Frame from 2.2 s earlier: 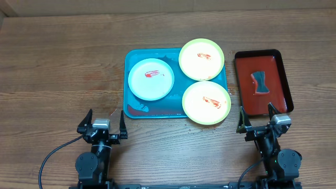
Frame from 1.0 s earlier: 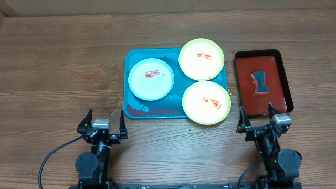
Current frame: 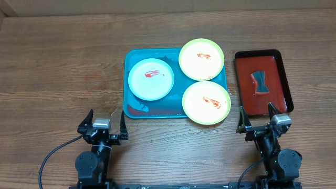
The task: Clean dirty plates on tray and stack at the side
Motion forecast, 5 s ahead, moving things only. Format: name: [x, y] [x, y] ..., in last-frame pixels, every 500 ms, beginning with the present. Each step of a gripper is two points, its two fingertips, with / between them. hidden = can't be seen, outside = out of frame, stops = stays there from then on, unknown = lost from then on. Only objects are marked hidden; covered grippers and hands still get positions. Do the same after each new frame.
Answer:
robot's left gripper: [94, 111]/[122, 113] [91, 104]/[120, 107] [98, 79]/[126, 80] [122, 71]/[145, 72] [125, 86]/[140, 81] [126, 83]/[137, 79] [127, 81]/[135, 78] [130, 84]/[136, 82] [133, 83]/[133, 83] stops
robot's right gripper: [239, 110]/[267, 106] [242, 107]/[272, 102] [250, 84]/[282, 82] [253, 70]/[282, 75] [251, 73]/[276, 77] [252, 73]/[275, 77] [252, 73]/[275, 77] [252, 74]/[275, 78] [263, 74]/[276, 78] [264, 79]/[286, 83] [258, 89]/[275, 92]

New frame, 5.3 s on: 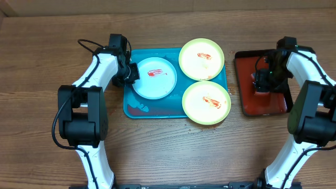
pink and green sponge: [260, 83] [260, 85] [261, 83] [262, 85] [262, 84] [258, 83] [258, 83] [259, 83] [261, 78] [265, 72] [260, 62]
robot's right gripper: [255, 91]/[269, 93] [261, 94]/[261, 94] [256, 88]/[270, 90] [250, 80]/[268, 80] [257, 83]/[257, 83] [250, 71]/[268, 74] [252, 86]/[263, 87] [258, 90]/[259, 90] [261, 81]/[261, 81] [266, 76]/[266, 76] [264, 65]/[264, 65]

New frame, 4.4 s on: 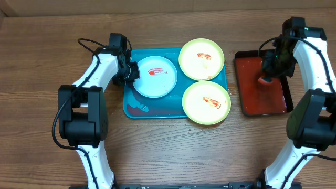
light blue plate: [155, 77] [155, 77] [155, 77] [157, 79] [158, 81] [158, 84] [157, 85] [157, 85] [158, 84] [162, 87] [158, 86]
pink and green sponge: [266, 74] [261, 61] [254, 64] [201, 61] [170, 65] [171, 75] [163, 76] [149, 78] [161, 72] [178, 83] [165, 85]
robot's left gripper: [134, 80]/[134, 80] [134, 81]/[134, 81] [134, 82]/[134, 82] [135, 82]/[135, 82] [137, 89]/[137, 89] [137, 92]/[137, 92] [137, 92]/[137, 92] [137, 92]/[137, 92] [138, 91]/[138, 91] [141, 89]/[141, 89] [137, 88]/[138, 88]
robot's right gripper: [266, 77]/[266, 77] [264, 65]/[264, 65] [252, 69]/[252, 69] [185, 62]/[185, 62] [173, 72]/[173, 72] [171, 81]/[171, 81] [161, 77]/[161, 77] [145, 81]/[145, 81] [161, 73]/[161, 73] [181, 87]/[181, 87] [164, 86]/[164, 86]

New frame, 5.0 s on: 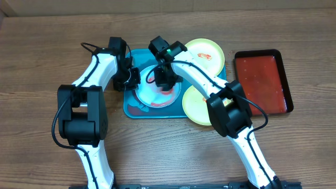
pink and green sponge: [165, 85] [156, 81] [168, 80] [166, 79] [157, 82] [151, 80] [156, 78] [173, 77] [161, 86] [144, 75] [149, 70]
robot's right gripper: [164, 86]/[164, 86] [156, 85]/[156, 85] [172, 81]/[172, 81] [165, 80]/[166, 80] [160, 85]/[160, 85] [149, 82]/[149, 82] [155, 77]/[155, 77] [182, 85]/[182, 85] [159, 88]/[159, 88] [145, 76]/[145, 76] [156, 66]/[156, 66]

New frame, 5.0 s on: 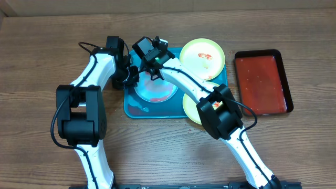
light blue plate: [156, 82] [158, 83] [159, 83] [160, 82] [155, 77] [146, 69] [143, 60] [141, 55] [156, 63] [143, 65] [108, 74]
pink and green sponge: [149, 70] [159, 79] [176, 70] [189, 63] [199, 60] [209, 55] stops
robot's left gripper: [136, 86]/[136, 86] [138, 86]/[138, 86] [137, 86]/[138, 86] [141, 86]/[142, 86] [132, 75]/[132, 75] [120, 67]/[120, 67] [126, 57]/[126, 57] [131, 52]/[131, 52] [139, 57]/[139, 57] [126, 69]/[126, 69] [77, 80]/[77, 80]
robot's right gripper: [156, 66]/[156, 66] [170, 80]/[170, 80] [174, 74]/[174, 74] [191, 67]/[191, 67] [201, 64]/[201, 64] [209, 60]/[210, 60] stops

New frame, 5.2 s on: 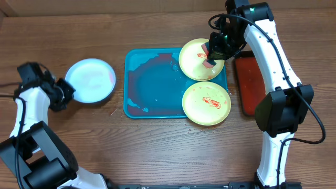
yellow plate: [206, 103] [206, 103] [206, 103] [206, 103] [206, 103] [206, 104] [198, 102] [169, 90] [162, 89] [164, 90] [165, 90]
pink and green sponge: [209, 55] [209, 55] [209, 55] [209, 55] [209, 55] [209, 55] [208, 55] [197, 56] [178, 73] [177, 83] [173, 82]
robot's left gripper: [73, 95]/[73, 95] [72, 101]/[79, 93] [87, 82]/[96, 76] [156, 85]/[171, 84] [176, 104]/[187, 103] [181, 106]/[187, 105] [177, 103]/[177, 103] [145, 93]/[145, 93] [140, 92]/[140, 92] [142, 94]/[142, 94] [146, 95]/[146, 95]
robot's right gripper: [209, 60]/[209, 60] [209, 60]/[209, 60] [209, 60]/[209, 60] [209, 60]/[209, 60] [209, 60]/[209, 60] [209, 60]/[209, 60] [209, 60]/[209, 60] [196, 59]/[196, 59] [176, 78]/[176, 78] [181, 86]/[181, 86] [159, 90]/[159, 90]

